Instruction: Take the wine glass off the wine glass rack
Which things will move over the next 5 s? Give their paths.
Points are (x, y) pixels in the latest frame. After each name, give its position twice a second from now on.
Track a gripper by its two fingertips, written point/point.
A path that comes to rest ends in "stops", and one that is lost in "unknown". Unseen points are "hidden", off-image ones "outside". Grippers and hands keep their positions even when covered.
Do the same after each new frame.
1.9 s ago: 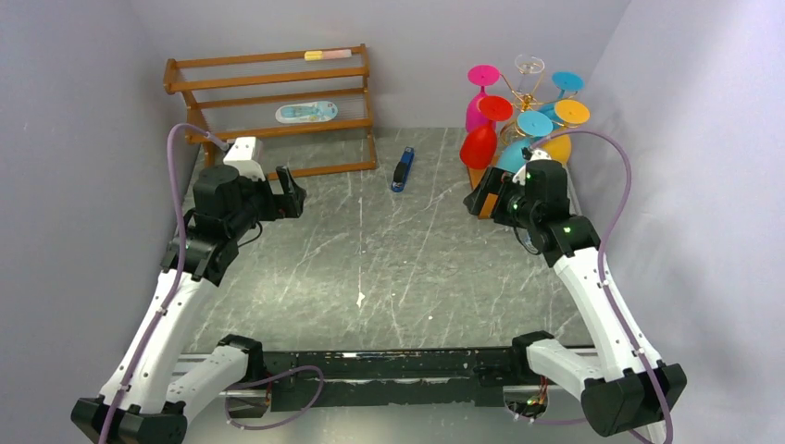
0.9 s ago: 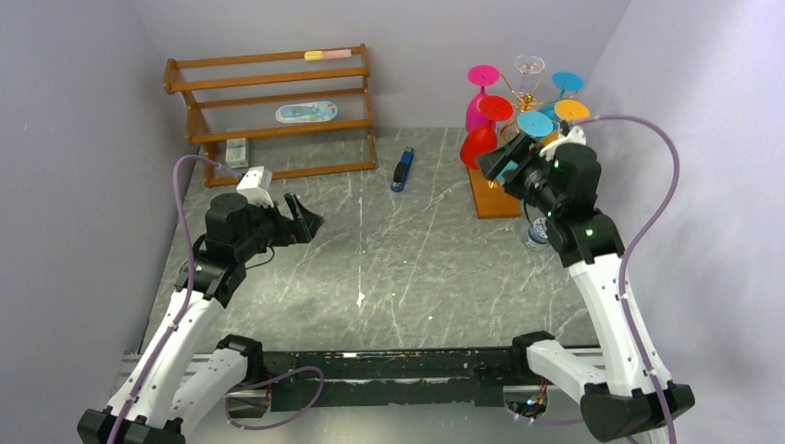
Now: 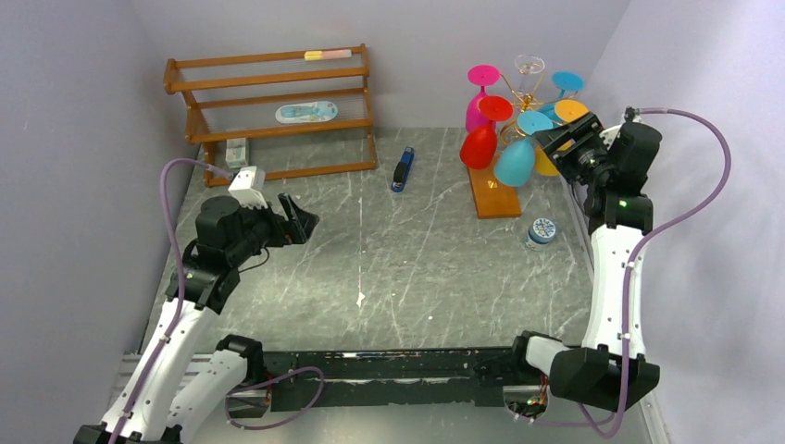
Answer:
robot's right gripper: (535, 134)/(549, 152) (544, 127)/(553, 141) (543, 124)/(547, 133) (544, 125)/(545, 127) (543, 122)/(543, 122) (538, 125)/(538, 126) (536, 131)/(536, 132) (538, 125)/(538, 125) stops

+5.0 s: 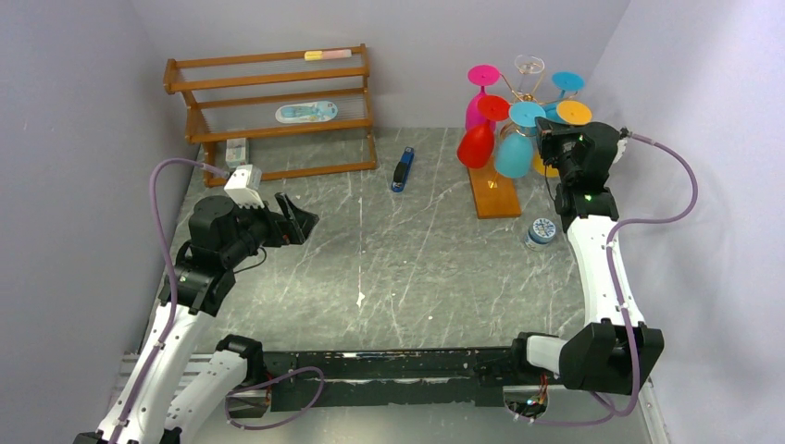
light blue wine glass: (519, 141) (524, 142) (535, 141) (537, 152) (528, 171) (481, 195) (417, 220) (367, 223) (356, 221) (355, 223) (352, 217)
robot's left gripper: (285, 216)/(316, 216) (286, 216)/(317, 216) (287, 217)/(318, 216) (287, 216)/(318, 216) (285, 216)/(316, 216) (292, 210)/(322, 212) (315, 213)/(338, 222) (338, 237)/(348, 252) (346, 240)/(348, 247) (349, 240)/(349, 240) (348, 238)/(348, 238)
robot's right gripper: (538, 120)/(538, 120) (543, 120)/(543, 121) (556, 121)/(556, 121) (564, 128)/(564, 128) (550, 150)/(550, 150) (480, 182)/(480, 182) (412, 220)/(412, 220) (364, 224)/(365, 223) (357, 221)/(357, 220) (361, 223)/(361, 223) (364, 242)/(366, 236)

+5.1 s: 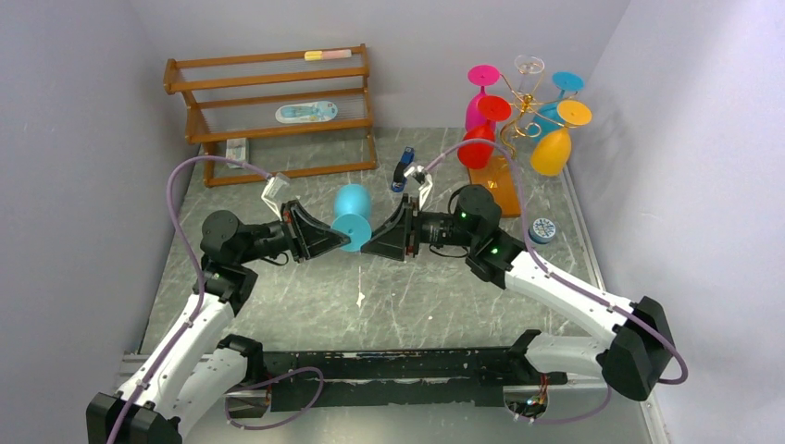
light blue wine glass: (352, 216) (352, 215) (350, 216) (351, 222) (360, 239) (363, 254) (363, 254) (363, 259) stops
robot's left gripper: (348, 237)/(348, 237) (348, 237)/(348, 238) (348, 238)/(348, 238) (338, 219)/(349, 237) (319, 213)/(340, 226) (329, 217)/(348, 231) (343, 225)/(355, 245) (363, 244)/(371, 262) (365, 252)/(367, 259) (365, 261)/(365, 262) (365, 263)/(365, 263)
robot's right gripper: (361, 246)/(363, 240) (355, 243)/(355, 241) (352, 240)/(352, 239) (355, 246)/(355, 246) (368, 284)/(369, 284) (379, 291)/(379, 291) (379, 292)/(379, 291) (380, 294)/(380, 294) (384, 294)/(384, 294) (386, 296)/(386, 295) (389, 296)/(387, 281)

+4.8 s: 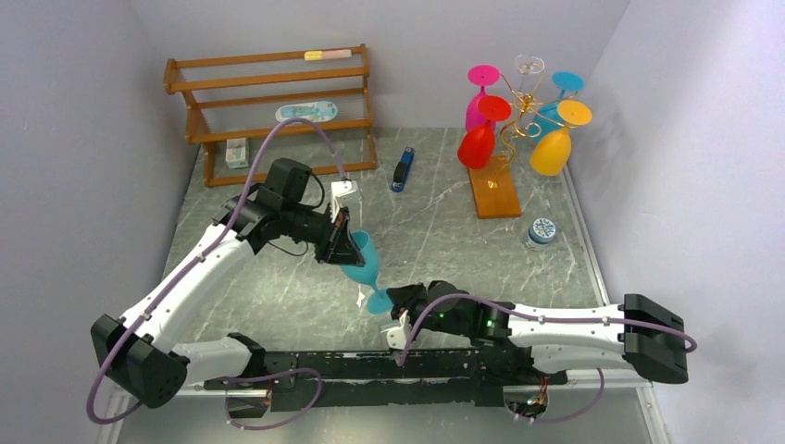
light blue wine glass: (364, 266) (361, 260) (328, 220) (316, 213) (310, 211) (303, 203) stops
robot's left gripper: (365, 262)/(365, 263) (361, 255)/(362, 256) (330, 214)/(331, 215) (322, 202)/(323, 203) (324, 200)/(324, 201) (311, 187)/(312, 187) (309, 192)/(326, 193) (305, 189)/(332, 191) (298, 177)/(328, 179) (293, 171)/(325, 174) (292, 178)/(325, 182)
robot's right gripper: (387, 296)/(386, 291) (392, 293)/(391, 275) (396, 282)/(405, 260) (383, 239)/(416, 222) (398, 236)/(430, 229) (400, 244)/(432, 240) (406, 226)/(440, 222) (413, 216)/(444, 215) (417, 209)/(446, 212) (449, 162)/(481, 169) (492, 101)/(521, 112)

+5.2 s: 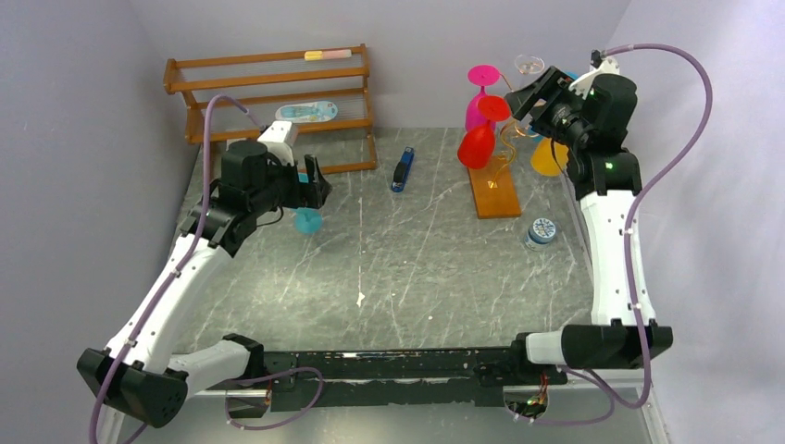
robot's left gripper: (298, 182)/(331, 187) (291, 192)/(325, 198) (289, 200)/(323, 205) stops
robot's right gripper: (507, 96)/(531, 109) (504, 100)/(520, 110) (499, 102)/(514, 112) (497, 101)/(509, 109) (496, 103)/(504, 109) (496, 104)/(504, 110) (494, 105)/(502, 110) (495, 108)/(499, 110) (496, 104)/(497, 105) (495, 103)/(496, 104) (501, 97)/(501, 98)

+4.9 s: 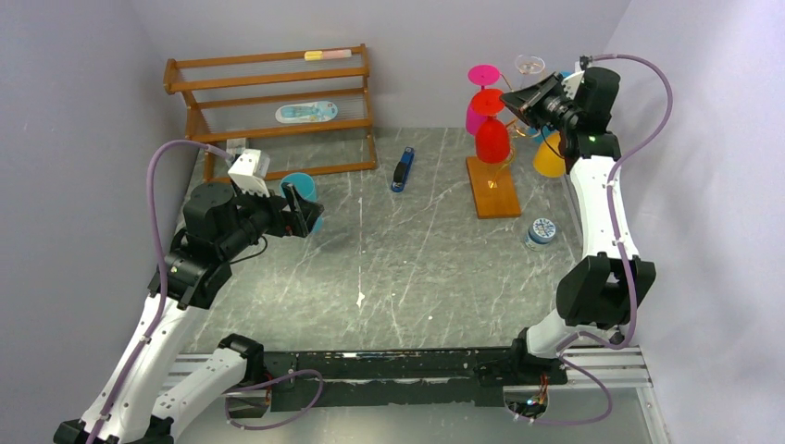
red wine glass: (491, 128) (487, 125) (483, 124) (488, 120) (498, 126) (496, 129) (486, 133) (464, 155) (414, 198) (382, 219) (379, 221)
robot's left gripper: (288, 200)/(321, 205) (289, 200)/(322, 206) (290, 203)/(323, 207) (290, 203)/(323, 207) (290, 203)/(323, 207) (290, 203)/(323, 207) (290, 203)/(323, 207) (299, 202)/(330, 208) (332, 202)/(352, 218) (365, 224)/(373, 237) (369, 227)/(371, 230)
robot's right gripper: (502, 98)/(502, 98) (497, 97)/(498, 98) (495, 95)/(495, 96) (507, 93)/(507, 94) (518, 95)/(518, 95) (515, 101)/(515, 101) (502, 109)/(502, 109) (476, 124)/(476, 125) (414, 189)/(415, 189) (386, 210)/(386, 209) (384, 213)/(384, 213)

